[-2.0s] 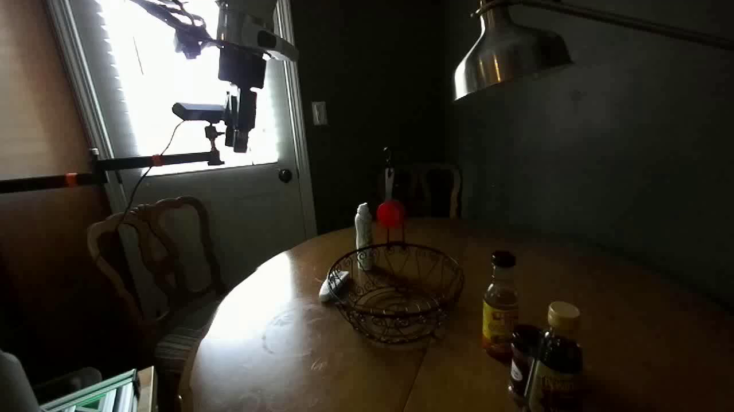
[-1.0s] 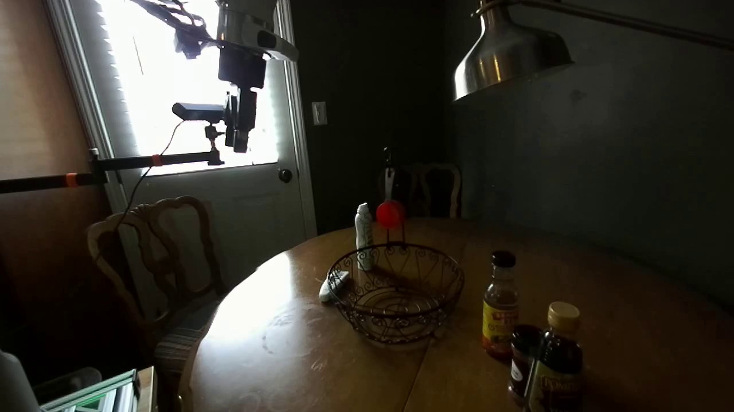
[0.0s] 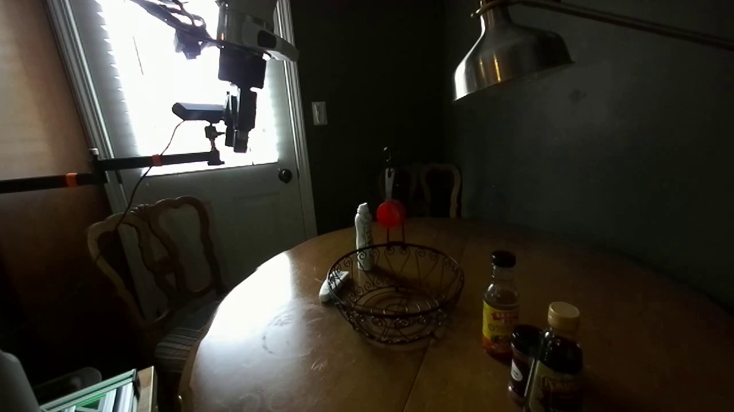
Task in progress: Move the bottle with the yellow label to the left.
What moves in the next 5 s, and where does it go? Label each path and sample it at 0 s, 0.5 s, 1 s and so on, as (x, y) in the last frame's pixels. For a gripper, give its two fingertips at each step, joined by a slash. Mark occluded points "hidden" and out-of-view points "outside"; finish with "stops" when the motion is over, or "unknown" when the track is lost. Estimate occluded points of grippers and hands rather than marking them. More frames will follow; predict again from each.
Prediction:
gripper: (242, 153)/(233, 148) (258, 151)/(253, 144) (297, 144)/(296, 135) (354, 137)/(336, 138) (372, 143)/(347, 141) (463, 184)/(410, 178) (486, 218)/(434, 210) (507, 240)/(456, 231) (521, 253)/(473, 244) (522, 270)/(486, 261) (519, 272)/(496, 266)

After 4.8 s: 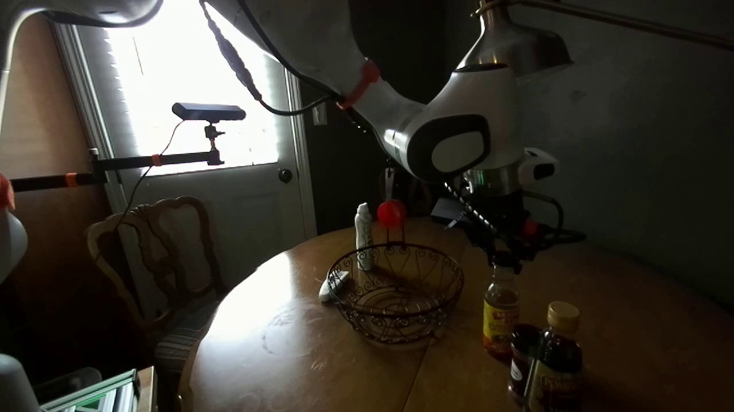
bottle with yellow label: (500, 308) (493, 289) (486, 270) (463, 246) (414, 221) (340, 200) (303, 194) (298, 202) (295, 206) (306, 208) (320, 216)
gripper: (518, 272)/(496, 265) (520, 269)/(497, 263) (514, 233)/(492, 227) (490, 200)/(467, 196) (428, 164)/(406, 161) (340, 137)/(319, 137) (313, 159)/(292, 159) (313, 162)/(293, 163) (299, 170)/(279, 171) (316, 174)/(299, 176) (328, 186)/(313, 188)

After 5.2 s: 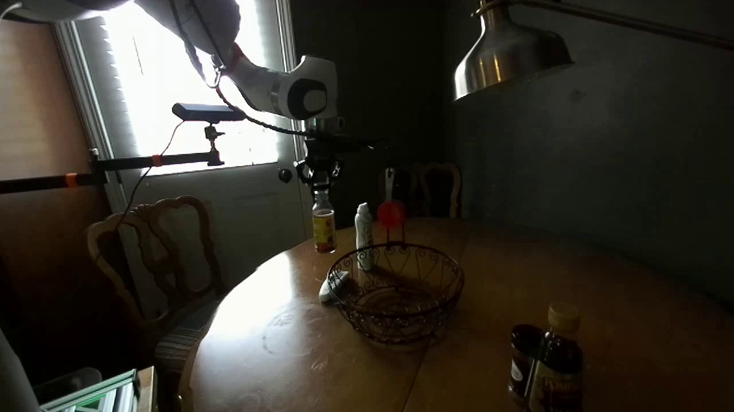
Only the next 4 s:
bottle with yellow label: (323, 221) (330, 231) (330, 237) stops
gripper: (329, 192)/(315, 194) (335, 203)/(322, 206) (334, 210)/(322, 212) (338, 207)/(324, 210) (351, 186)/(326, 193) (364, 170)/(336, 176) (336, 151)/(301, 151) (310, 137)/(276, 138) (310, 140)/(276, 140)

